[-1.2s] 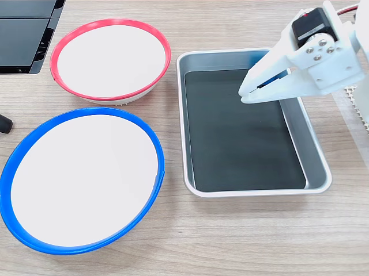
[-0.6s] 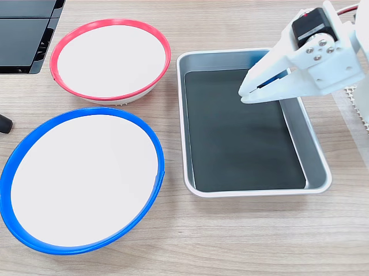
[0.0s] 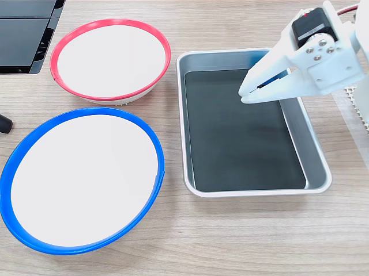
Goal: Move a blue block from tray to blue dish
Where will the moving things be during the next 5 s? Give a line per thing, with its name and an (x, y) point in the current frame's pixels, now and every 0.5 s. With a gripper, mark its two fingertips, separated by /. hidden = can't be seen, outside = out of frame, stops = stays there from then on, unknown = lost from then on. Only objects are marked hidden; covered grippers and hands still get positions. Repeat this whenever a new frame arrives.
blue block: (265, 73) (265, 73) (265, 73) (265, 74) (265, 74) (262, 74) (226, 65) (137, 110) (77, 192) (76, 206) (76, 206)
white robot gripper: (240, 94)/(242, 101) (250, 65)/(250, 70) (271, 32)/(274, 52) (257, 43)/(264, 65) (264, 57)/(274, 81) (260, 63)/(268, 85) (221, 59)/(225, 78) (128, 109)/(136, 124) (60, 142)/(75, 150) (167, 90)/(173, 96) (229, 80)/(231, 88)

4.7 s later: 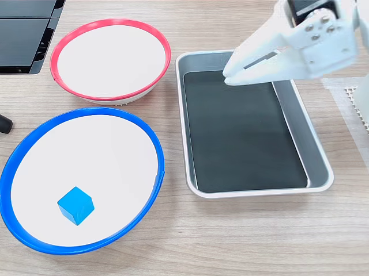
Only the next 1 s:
white robot gripper: (224, 75)/(226, 82) (231, 83)/(233, 90) (238, 91)/(241, 98)

